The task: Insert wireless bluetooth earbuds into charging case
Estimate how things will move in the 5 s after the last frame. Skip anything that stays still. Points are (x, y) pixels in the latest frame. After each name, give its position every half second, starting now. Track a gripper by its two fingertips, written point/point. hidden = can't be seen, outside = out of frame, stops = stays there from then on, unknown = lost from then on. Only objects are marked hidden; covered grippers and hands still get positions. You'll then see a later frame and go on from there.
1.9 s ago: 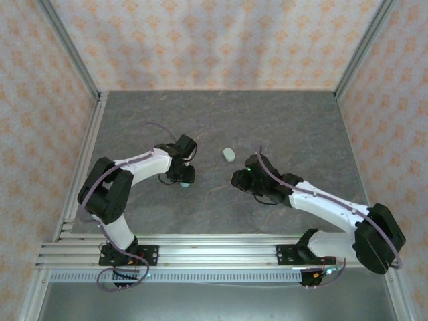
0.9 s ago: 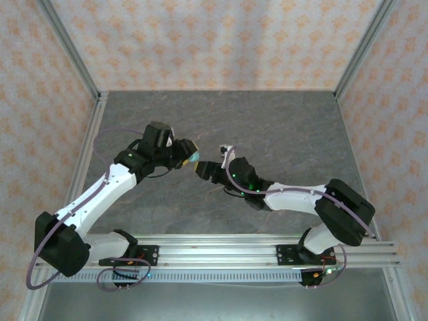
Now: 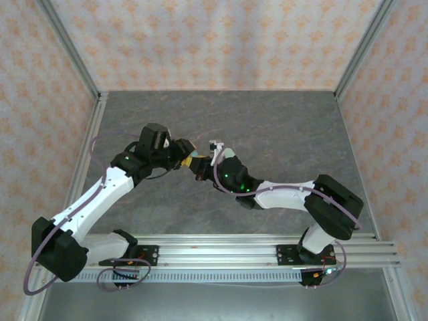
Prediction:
blue earbud charging case: (193, 155) (199, 163) (202, 170) (204, 176) hidden hidden (205, 179) (205, 179) (207, 178) (211, 173) (215, 169)
left gripper: (196, 148)/(190, 160) (193, 151)/(175, 168) (186, 156)/(167, 173) (180, 160)/(159, 177) (178, 163)/(158, 176) (179, 166)/(173, 173) (187, 173)/(187, 180) (201, 177)/(203, 189) (205, 173)/(206, 186) (210, 169)/(211, 182) (214, 165)/(216, 177)
right gripper: (189, 166)/(193, 156) (196, 171)/(204, 165) (199, 176)/(207, 170) (202, 181)/(208, 175) (201, 187)/(206, 180) (202, 189)/(198, 180) (215, 180)/(211, 171) (240, 173)/(241, 163) (244, 175)/(246, 167) (239, 175)/(242, 167) (234, 175)/(238, 168)

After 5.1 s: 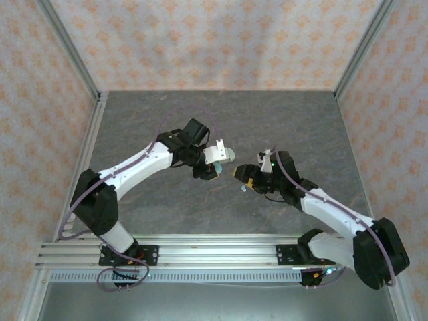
blue earbud charging case: (215, 168) (220, 172) (221, 172) (218, 167) (217, 165) (214, 157) (214, 153) stops
left gripper: (215, 165)/(217, 177) (220, 167)/(222, 180) (222, 168)/(224, 181) (221, 163)/(223, 177) (203, 154)/(212, 173) (206, 150)/(216, 169) (208, 147)/(219, 164) (209, 145)/(219, 161) stops
right gripper: (233, 175)/(237, 168) (228, 174)/(230, 168) (224, 173)/(226, 167) (222, 170)/(223, 164) (223, 165)/(220, 159) (223, 159)/(219, 151) (222, 157)/(218, 147) stops

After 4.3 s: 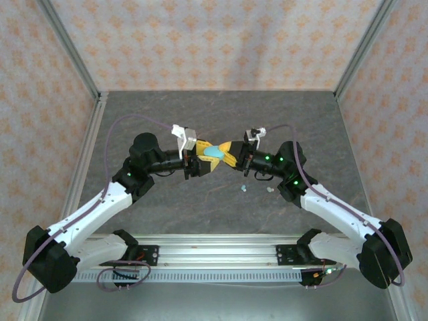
blue earbud charging case: (213, 153) (214, 153) (214, 153) (214, 152) (214, 152) (214, 152) (214, 153) (213, 160) (211, 166) (210, 170) (210, 170)
left gripper: (212, 145)/(219, 159) (212, 145)/(220, 159) (212, 145)/(220, 160) (212, 145)/(220, 160) (209, 145)/(219, 161) (210, 145)/(219, 160) (210, 146)/(220, 160) (209, 153)/(217, 168) (207, 160)/(215, 175) stops
right gripper: (222, 156)/(219, 147) (222, 156)/(219, 147) (222, 156)/(219, 147) (222, 156)/(219, 147) (222, 156)/(219, 146) (222, 156)/(219, 146) (222, 158)/(220, 147) (220, 165)/(221, 154) (217, 173)/(222, 160) (215, 177)/(223, 165) (215, 174)/(222, 165)

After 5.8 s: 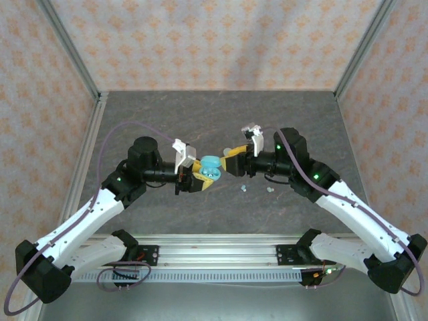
right gripper: (220, 159)/(227, 153) (217, 167)/(226, 158) (215, 176)/(224, 163) (215, 175)/(224, 162) (214, 168)/(221, 159) stops

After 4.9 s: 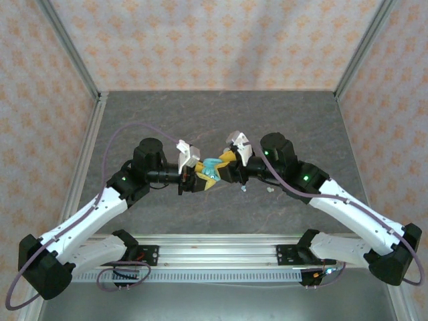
blue earbud: (243, 188) (243, 188) (243, 188) (243, 188) (243, 188) (243, 187) (243, 184) hidden (211, 171) (210, 169) (207, 170)
left gripper: (205, 165)/(216, 181) (203, 164)/(214, 178) (200, 162)/(212, 175) stops
right gripper: (215, 167)/(219, 158) (217, 165)/(225, 154) (243, 157)/(245, 148) (238, 180)/(245, 179) (235, 187)/(246, 187) (239, 187)/(245, 187) (239, 185)/(245, 185) (232, 170)/(234, 167) (216, 171)/(216, 167) (210, 170)/(211, 167) (207, 171)/(208, 167)

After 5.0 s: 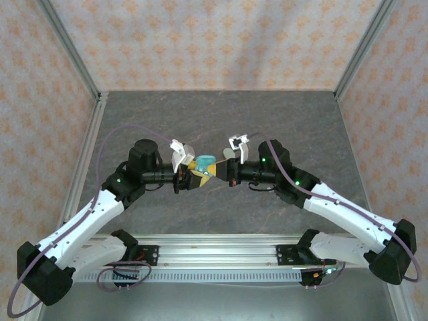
right gripper: (207, 171)/(208, 167) (206, 170)/(207, 167) (205, 169)/(206, 166) (205, 169)/(206, 166) (205, 169)/(205, 166) (208, 168)/(209, 164) (212, 168)/(213, 164) (212, 167)/(213, 163) (221, 158)/(221, 153) (212, 156)/(212, 150) (211, 164)/(211, 158)

